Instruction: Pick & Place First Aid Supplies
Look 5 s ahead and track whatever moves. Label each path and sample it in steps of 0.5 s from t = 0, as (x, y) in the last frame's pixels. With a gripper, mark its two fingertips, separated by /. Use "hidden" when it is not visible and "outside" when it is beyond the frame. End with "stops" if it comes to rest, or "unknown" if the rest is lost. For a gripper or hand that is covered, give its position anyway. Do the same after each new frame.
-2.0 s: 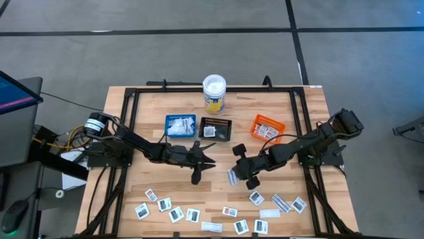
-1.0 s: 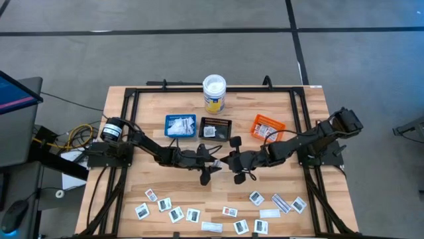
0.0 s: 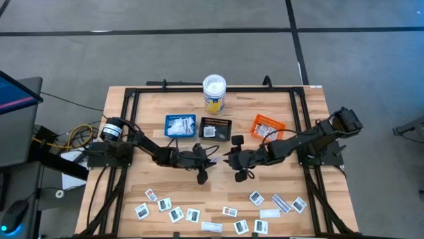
white and blue wrapped bandage: (213, 161) (199, 142) (185, 122) (185, 117) (186, 120) (188, 122) stops
robot's left gripper: (216, 164)/(216, 164) (198, 138)/(198, 139) (182, 117)/(183, 118) (189, 128)/(191, 133) (182, 114)/(185, 116) (187, 125)/(188, 126) (194, 133)/(195, 135) (209, 170)/(209, 173) (219, 186)/(218, 192) (218, 173)/(218, 178) (210, 166)/(209, 172)
robot's right gripper: (224, 160)/(223, 156) (225, 160)/(225, 154) (225, 160)/(224, 154) (225, 161)/(224, 155) (224, 161)/(224, 155) (224, 161)/(224, 155) (225, 167)/(224, 161) (245, 200)/(241, 196) (245, 205)/(240, 200) (239, 216)/(233, 213) (233, 215)/(228, 214)

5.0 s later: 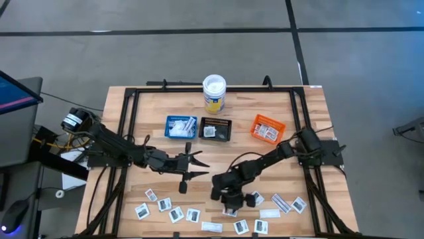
small white packet with red label: (230, 212) hidden hidden (230, 163) (230, 163) (230, 163) (231, 163) (232, 163) stops
robot's right gripper: (233, 215)/(228, 214) (228, 198)/(223, 197) (230, 167)/(227, 163) (245, 165)/(243, 160) (238, 162)/(238, 157) (229, 165)/(228, 157) (228, 165)/(228, 158) (230, 164)/(230, 161) (230, 163)/(230, 163) (234, 160)/(234, 157) (234, 161)/(235, 155)

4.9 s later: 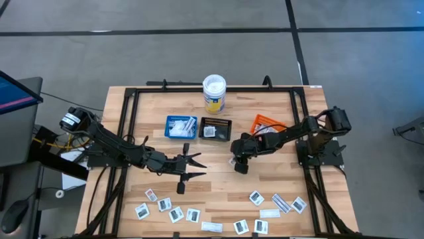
small white packet with red label: (235, 163) (235, 163) (236, 163) (238, 164) (238, 164) hidden hidden hidden hidden (231, 153) (226, 151)
robot's left gripper: (207, 168)/(206, 173) (207, 168)/(207, 173) (207, 168)/(207, 173) (207, 168)/(207, 173) (207, 168)/(207, 173) (207, 168)/(207, 173) (207, 168)/(207, 173) (207, 168)/(207, 173) (208, 166)/(208, 171) (220, 148)/(221, 151) (220, 148)/(221, 151)
robot's right gripper: (234, 159)/(235, 154) (234, 162)/(235, 156) (234, 161)/(234, 159) (237, 160)/(237, 160) (242, 167)/(242, 166) (242, 171)/(242, 164) (241, 169)/(241, 164) (242, 165)/(242, 165) (245, 148)/(245, 148) (233, 150)/(233, 150) (228, 150)/(228, 150)

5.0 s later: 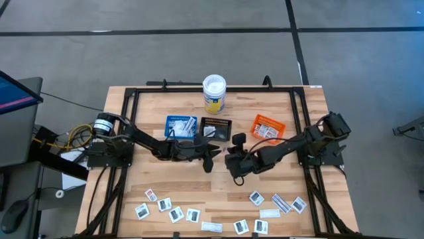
robot's right gripper: (228, 150)/(228, 149) (226, 148)/(226, 147) (225, 147)/(225, 147) (228, 151)/(228, 146) (230, 161)/(229, 155) (224, 160)/(224, 155) (225, 159)/(225, 154) (227, 157)/(227, 156) (229, 155)/(229, 155) (234, 156)/(234, 156) (230, 153)/(230, 153)

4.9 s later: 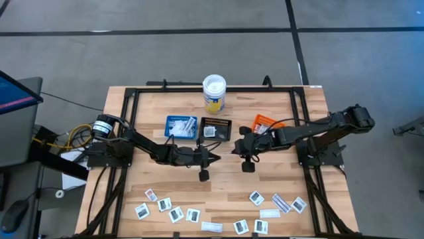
robot's right gripper: (232, 153)/(232, 153) (231, 154)/(231, 154) (229, 154)/(229, 154) (228, 153)/(228, 153) (227, 155)/(227, 152) (223, 157)/(223, 153) (226, 156)/(226, 155) (231, 156)/(231, 156) (229, 151)/(229, 148) (227, 155)/(228, 152) (226, 157)/(226, 154)

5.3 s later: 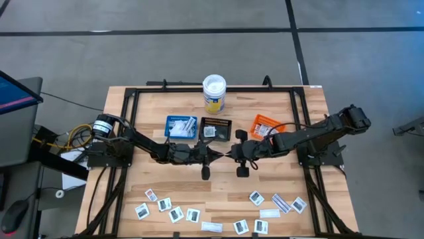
small white packet with red label: (227, 154) (235, 147) hidden hidden hidden hidden (264, 130) stops
robot's right gripper: (225, 156)/(225, 155) (229, 154)/(229, 154) (259, 120)/(259, 120) (268, 124)/(269, 122) (272, 132)/(273, 129) (266, 145)/(266, 142) (266, 175)/(265, 171) (266, 173)/(265, 169) (253, 177)/(252, 174) (259, 190)/(257, 187) (258, 193)/(257, 189)

